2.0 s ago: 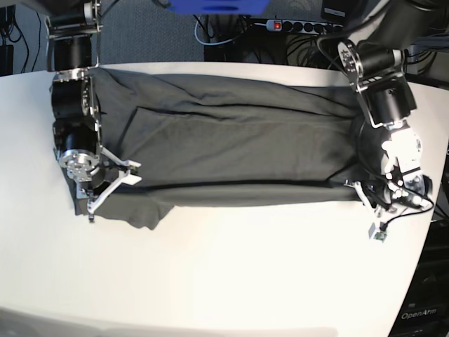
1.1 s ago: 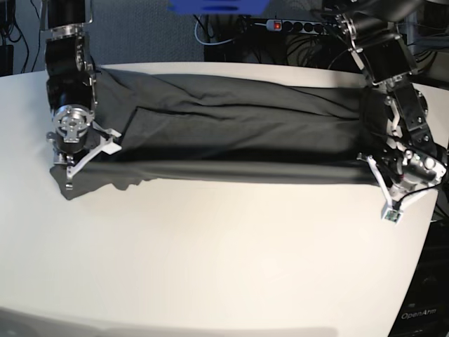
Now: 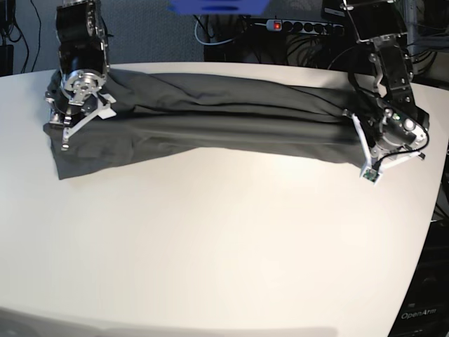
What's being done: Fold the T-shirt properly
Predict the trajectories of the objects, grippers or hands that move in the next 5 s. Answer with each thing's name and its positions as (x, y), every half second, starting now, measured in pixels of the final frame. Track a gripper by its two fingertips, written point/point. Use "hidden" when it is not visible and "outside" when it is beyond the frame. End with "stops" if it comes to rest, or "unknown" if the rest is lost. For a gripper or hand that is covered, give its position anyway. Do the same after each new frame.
left gripper: (60, 124)/(65, 126) (60, 122)/(65, 125) (65, 114)/(70, 117) (69, 110)/(73, 113) (71, 107)/(78, 113) (67, 106)/(81, 122) (66, 106)/(81, 124) (65, 111)/(81, 128) (62, 122)/(78, 141) (38, 143)/(48, 178) (53, 145)/(62, 185)
right gripper: (365, 129)/(368, 133) (367, 127)/(371, 130) (368, 124)/(371, 127) (369, 122)/(372, 126) (369, 120)/(373, 124) (369, 118)/(374, 126) (380, 117)/(385, 129) (385, 119)/(390, 131) stops

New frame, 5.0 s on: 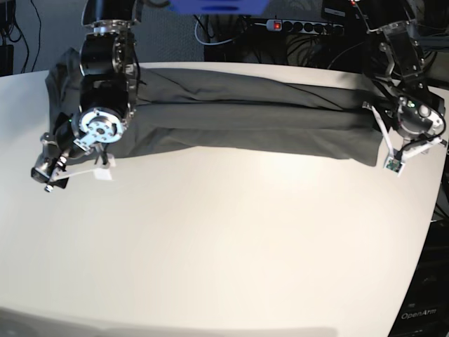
left gripper: (53, 145)/(62, 185) (41, 149)/(46, 179) (41, 146)/(42, 169) (70, 144)/(65, 163) (82, 148)/(73, 168) (89, 148)/(80, 168) (95, 148)/(86, 166) (97, 146)/(90, 163) (100, 144)/(93, 159) (97, 141)/(89, 156) (97, 131)/(90, 144)
right gripper: (384, 118)/(389, 131) (384, 118)/(389, 131) (384, 121)/(389, 134) (384, 122)/(389, 135) (384, 122)/(389, 135) (384, 125)/(389, 138) (384, 129)/(389, 142) (379, 128)/(383, 141) (373, 128)/(378, 140) (373, 128)/(378, 141) (367, 125)/(372, 138)

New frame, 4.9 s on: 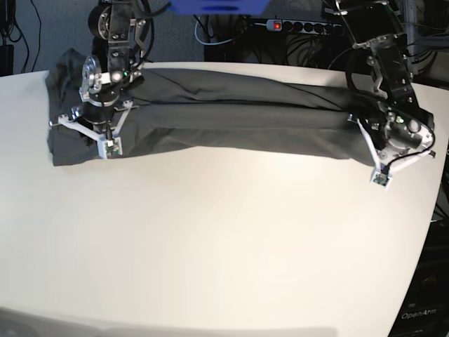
dark grey T-shirt: (200, 114) (200, 114) (200, 124) (201, 134) (200, 136) (200, 136) (200, 136) (199, 139) stops
left gripper: (96, 132)/(88, 145) (102, 128)/(95, 139) (107, 142)/(101, 152) (112, 157)/(106, 166) (108, 159)/(104, 168) (108, 159)/(104, 168) (108, 159)/(104, 168) (107, 163)/(103, 172) stops
right gripper: (368, 126)/(373, 139) (361, 120)/(366, 133) (362, 128)/(367, 140) (362, 136)/(367, 148) (363, 135)/(368, 147) (386, 135)/(391, 147) (392, 138)/(397, 149) (401, 140)/(405, 150) (403, 143)/(405, 150) (383, 141)/(388, 152) (382, 142)/(386, 151)

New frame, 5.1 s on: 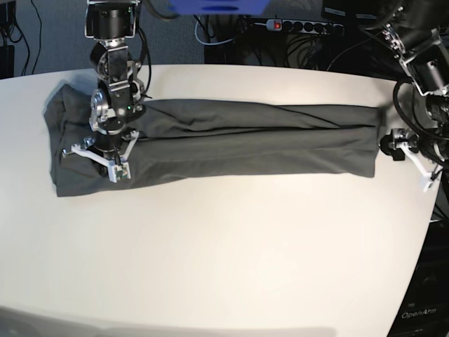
dark grey T-shirt: (199, 140) (199, 140) (199, 140) (199, 140) (199, 140) (199, 140) (199, 140) (199, 141) (197, 141) (193, 143) (188, 145)
right gripper: (382, 142)/(385, 151) (377, 147)/(380, 157) (366, 145)/(369, 157) (356, 144)/(359, 160) (355, 142)/(358, 159) (357, 140)/(359, 157) (355, 139)/(357, 156) (343, 151)/(345, 159) (344, 149)/(345, 154) (333, 154)/(335, 159) (323, 158)/(324, 163)

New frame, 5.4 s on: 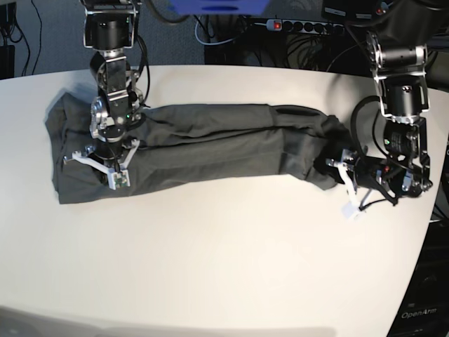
dark grey T-shirt: (184, 147) (174, 150) (163, 153) (158, 154) stops
left gripper: (108, 173)/(104, 183) (109, 174)/(105, 183) (110, 176)/(106, 185) (112, 177)/(107, 186) (113, 178)/(108, 187) stops
right gripper: (314, 161)/(316, 166) (274, 180)/(276, 185) (226, 191)/(227, 196) (202, 190)/(203, 195) (196, 182)/(198, 187) (193, 177)/(195, 182) (199, 179)/(201, 185) (190, 184)/(191, 191) (196, 190)/(197, 196) (243, 191)/(245, 198) (234, 189)/(235, 195)

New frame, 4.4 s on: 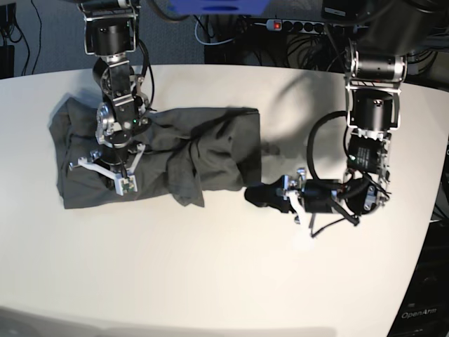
right gripper: (246, 192)/(247, 198) (234, 190)/(236, 196) (236, 186)/(237, 192) (246, 190)/(247, 196) (255, 188)/(257, 194) (250, 180)/(252, 186) (239, 173)/(239, 179) (195, 166)/(196, 173) (175, 167)/(176, 174) (230, 173)/(231, 179) (220, 168)/(220, 174)

